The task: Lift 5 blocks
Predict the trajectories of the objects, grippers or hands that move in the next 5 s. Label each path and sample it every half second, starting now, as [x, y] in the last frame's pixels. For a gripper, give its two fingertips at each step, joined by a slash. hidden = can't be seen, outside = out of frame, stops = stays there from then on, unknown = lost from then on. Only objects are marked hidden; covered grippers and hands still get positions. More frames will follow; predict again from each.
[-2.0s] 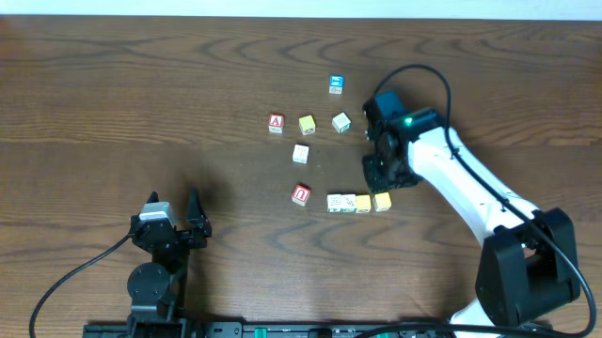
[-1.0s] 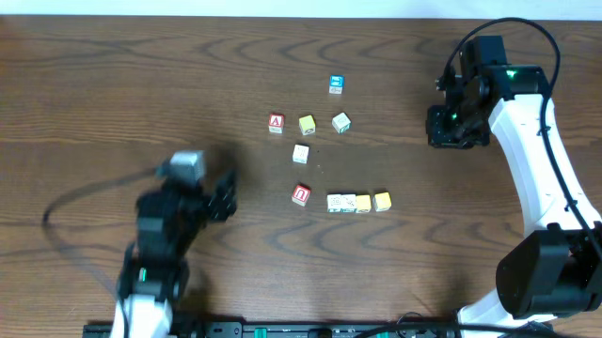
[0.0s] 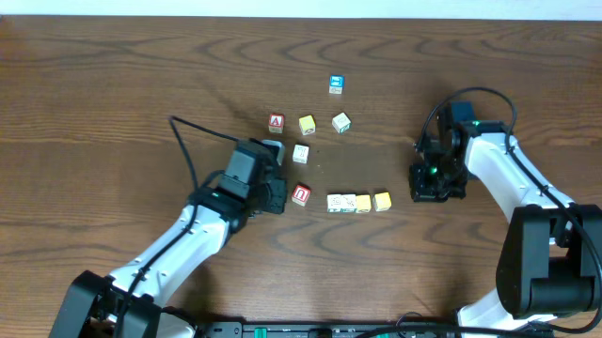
red U block: [301, 194] [301, 194] [301, 194] [302, 195] [310, 194] [312, 193] [312, 193] [313, 194] [315, 198] [318, 203] [317, 203]
robot's left gripper: [281, 184]/[283, 185] [270, 192]/[272, 192] [280, 189]/[281, 189] [292, 192]/[293, 192] [305, 203]/[306, 203] [293, 195]/[295, 196] [293, 181]/[294, 181] [303, 176]/[304, 177] [313, 189]/[314, 189] [309, 190]/[311, 190] [304, 196]/[306, 196]
robot's right gripper: [416, 198]/[416, 198] [399, 205]/[399, 205] [394, 202]/[394, 202] [394, 196]/[394, 196] stops

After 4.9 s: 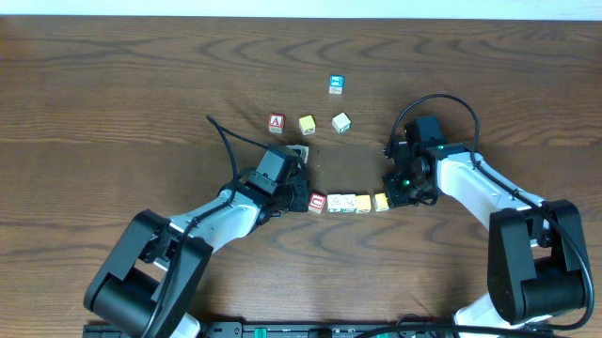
robot's left gripper: [305, 195]/[306, 195] [304, 199]/[305, 199] [304, 201]/[305, 201] [306, 204]/[307, 204] [307, 206]/[309, 205] [309, 207]/[310, 207] [311, 207]/[312, 207] [312, 207]/[313, 207] [307, 204]/[308, 204] stops

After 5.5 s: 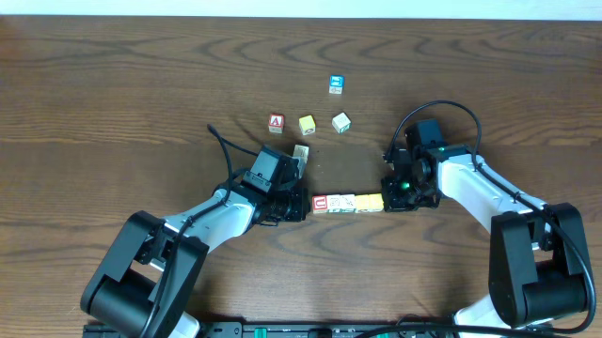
robot's left gripper: [310, 210]/[311, 210] [310, 209]/[311, 209] [313, 211]/[314, 211] [312, 210]/[313, 210] [307, 208]/[308, 208] [305, 205]/[306, 205] [303, 202]/[305, 201] [302, 203]/[303, 203] [308, 207]/[309, 207] [303, 203]/[305, 203] [297, 198]/[299, 197]

